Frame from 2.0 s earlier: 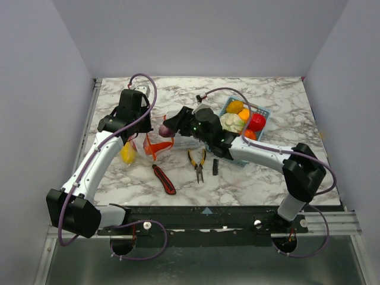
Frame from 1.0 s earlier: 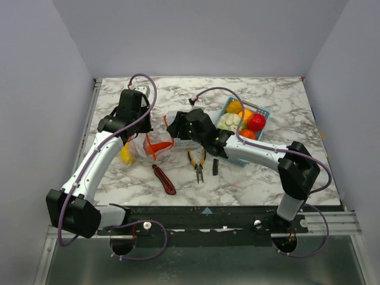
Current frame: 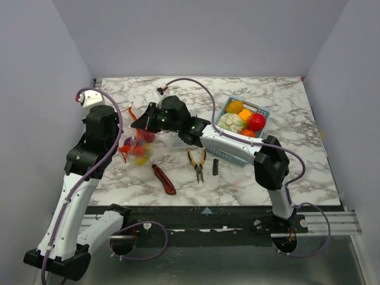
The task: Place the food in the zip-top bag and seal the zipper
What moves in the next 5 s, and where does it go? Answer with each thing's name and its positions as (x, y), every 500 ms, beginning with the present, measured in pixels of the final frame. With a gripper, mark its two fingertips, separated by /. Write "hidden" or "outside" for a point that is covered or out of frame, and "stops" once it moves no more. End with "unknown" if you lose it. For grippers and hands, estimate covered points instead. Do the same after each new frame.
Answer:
clear zip-top bag with orange zipper: (137, 141) (128, 146) (129, 148) (134, 146) (136, 146) stops
red onion: (147, 136) (135, 142) (132, 147) (129, 148) stops
yellow pear: (142, 158) (120, 161) (116, 163) (118, 162) stops
orange carrot: (137, 150) (126, 155) (129, 150) (136, 144) (138, 145) stops
robot's left gripper: (109, 121)/(109, 121) (110, 121)/(110, 121) (124, 124)/(124, 124) (135, 126)/(135, 126) (140, 126)/(140, 126) (141, 127)/(141, 127) stops
robot's right gripper: (133, 126)/(133, 126) (133, 130)/(133, 130) (143, 136)/(147, 136) (177, 121)/(193, 121) (212, 132)/(231, 135) (220, 133)/(240, 136) (223, 118)/(242, 119) (226, 120)/(237, 121) (229, 118)/(230, 118) (231, 114)/(232, 114) (232, 113)/(234, 113)

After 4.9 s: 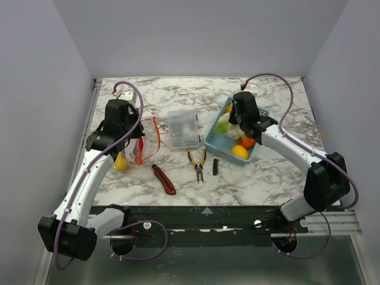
clear zip-top bag with orange zipper: (137, 145) (138, 145) (139, 146) (139, 146) (137, 145) (139, 146) (143, 147) (144, 148) (142, 150) (141, 153) (141, 154)
white cauliflower with green leaves: (229, 126) (215, 125) (181, 133) (162, 138) (155, 150) (157, 149) (162, 149) (164, 150) (163, 155) (163, 159) (162, 160)
yellow pear: (121, 162) (121, 162) (122, 161) (122, 161) (119, 154) (118, 152) (121, 153) (121, 153) hidden hidden hidden
orange carrot: (140, 145) (140, 150) (142, 153) (141, 153) (140, 152) (140, 154) (142, 154) (141, 154) (138, 155) stops
robot's left gripper: (143, 127)/(143, 127) (144, 127)/(144, 127) (146, 128)/(146, 128) (147, 127)/(147, 127) (148, 129)/(148, 129) (148, 126)/(148, 126) (150, 128)/(150, 128) (153, 130)/(153, 130) (157, 135)/(157, 135) (156, 144)/(156, 144) (155, 146)/(155, 146)
robot's right gripper: (232, 113)/(234, 114) (223, 110)/(225, 110) (175, 117)/(176, 117) (154, 124)/(154, 124) (148, 141)/(149, 141) (136, 132)/(146, 135) (147, 135)/(162, 138) (150, 136)/(165, 137) (152, 141)/(161, 144) (157, 146)/(172, 149) (173, 157)/(186, 164)

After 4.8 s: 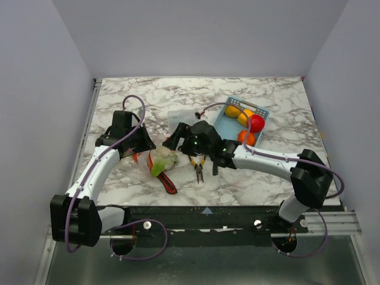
clear zip-top bag with orange zipper: (141, 154) (141, 154) (140, 153) (139, 144) (142, 144) (143, 152) (138, 146) (130, 141) (123, 141) (126, 140) (129, 140)
red onion: hidden hidden hidden hidden (131, 139) (130, 160) (129, 157) (123, 155) (116, 156) (119, 154) (121, 153)
white cauliflower with green leaves: (163, 160) (161, 160) (155, 159) (146, 147) (146, 142) (149, 148) (142, 142) (132, 138) (124, 137) (129, 137) (134, 136)
orange carrot: (137, 156) (137, 156) (132, 156) (128, 155) hidden (148, 165) (145, 159) (138, 156) (130, 156) (133, 156) (135, 157)
robot's left gripper: (155, 146)/(155, 146) (155, 146)/(155, 146) (156, 146)/(156, 146) (152, 139)/(152, 139) (140, 130)/(140, 130) (139, 130)/(139, 130) (139, 130)/(139, 130) (111, 126)/(111, 126) (111, 122)/(111, 122) (120, 122)/(120, 122) (121, 122)/(121, 122)
robot's right gripper: (164, 144)/(178, 149) (165, 157)/(176, 166) (159, 157)/(166, 163) (140, 144)/(144, 145) (139, 141)/(154, 141) (160, 142)/(176, 141) (162, 151)/(163, 151) (129, 129)/(129, 129) (131, 133)/(131, 133) (137, 136)/(139, 135) (138, 133)/(146, 132)

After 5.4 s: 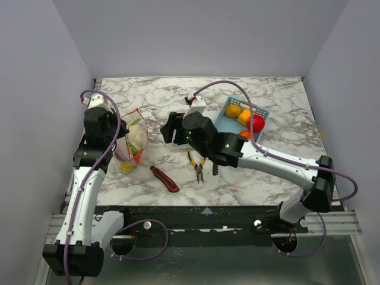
clear zip-top bag with orange zipper: (131, 140) (133, 140) (137, 140) stops
white cauliflower with green leaves: (136, 136) (138, 135) (143, 134) stops
red apple: (255, 123) (255, 123) hidden hidden hidden hidden (231, 114) (164, 126) (149, 128) (146, 140) (148, 147)
orange carrot: (137, 157) (138, 157) (143, 157) stops
robot's left gripper: (124, 121)/(124, 121) (131, 121)/(131, 121) (137, 121)/(137, 121) (140, 122)/(140, 122) (140, 122)/(140, 122) (140, 122)/(140, 122) (140, 122)/(140, 122) (140, 122)/(140, 122) (137, 121)/(137, 121) stops
robot's right gripper: (162, 129)/(177, 127) (226, 119)/(245, 124) (243, 116)/(263, 121) (246, 120)/(266, 123) (247, 122)/(265, 124) (249, 118)/(265, 120) (224, 113)/(238, 117) (164, 126)/(172, 125) (147, 128)/(158, 126) (142, 134)/(158, 131) (158, 122)/(176, 120)

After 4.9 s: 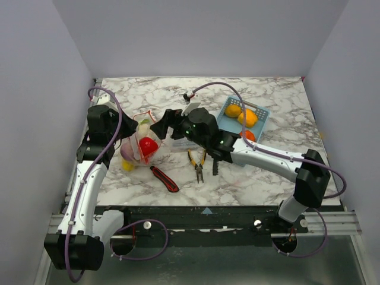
yellow-orange oval fruit: (233, 111) (233, 111) (233, 111) hidden hidden hidden hidden (226, 105) (171, 120) (143, 123) hidden
robot's right gripper: (152, 126)/(169, 124) (193, 115)/(214, 118) (226, 117)/(245, 113) (229, 120)/(243, 107) (228, 114)/(241, 102) (228, 114)/(239, 104) (231, 114)/(237, 108) (231, 106)/(240, 102) (176, 123)/(184, 118) (149, 131)/(157, 125) (140, 136)/(158, 127)

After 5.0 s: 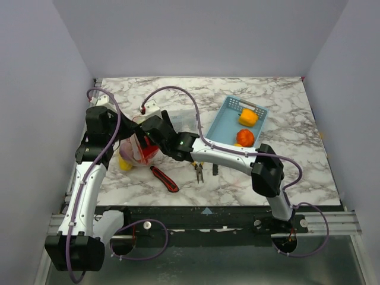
clear zip-top bag with orange zipper: (140, 143) (140, 142) (140, 142) (140, 142) (138, 142) (133, 136) (129, 134) (130, 141) (122, 139) (154, 140) (187, 144)
red onion: (127, 151) (127, 151) (127, 151) (127, 151) (126, 151) (129, 155) (129, 157) (130, 161) (120, 163) (161, 161) (205, 164)
white cauliflower with green leaves: (143, 137) (144, 137) (144, 137) (144, 137) (141, 137) (132, 136) (124, 135) (127, 144) (118, 145) hidden hidden
red apple: (148, 148) (149, 148) (149, 148) (148, 148) (146, 148) (136, 145) (135, 143) (134, 151) (127, 150) (155, 152) (184, 154)
yellow-orange oval fruit: hidden (148, 129) (150, 131) (149, 131) (145, 130) (132, 123) (125, 123) (125, 133) (113, 132) (145, 128) (175, 128)
yellow pear: (125, 162) (125, 162) (125, 162) (125, 162) (125, 162) (137, 165) (140, 165) (141, 168) (126, 167) (172, 162) (221, 160)
orange carrot: (144, 157) (144, 157) (144, 157) (144, 157) (143, 157) (141, 154) (143, 150) (142, 157) (135, 156) (167, 153) (199, 154)
robot's left gripper: (137, 123)/(137, 123) (138, 123)/(138, 123) (138, 123)/(138, 123) (137, 123)/(137, 123) (137, 123)/(137, 123) (117, 117)/(117, 117) (111, 123)/(111, 123) (107, 128)/(107, 128) (106, 131)/(106, 131) (113, 124)/(113, 124) (164, 139)/(164, 139)
robot's right gripper: (140, 136)/(158, 127) (151, 136)/(168, 133) (158, 140)/(166, 139) (158, 141)/(162, 141) (155, 139)/(156, 139) (132, 123)/(132, 123) (137, 120)/(137, 120) (132, 125)/(132, 125) (130, 126)/(130, 126) (137, 122)/(137, 122) (169, 133)/(169, 133)

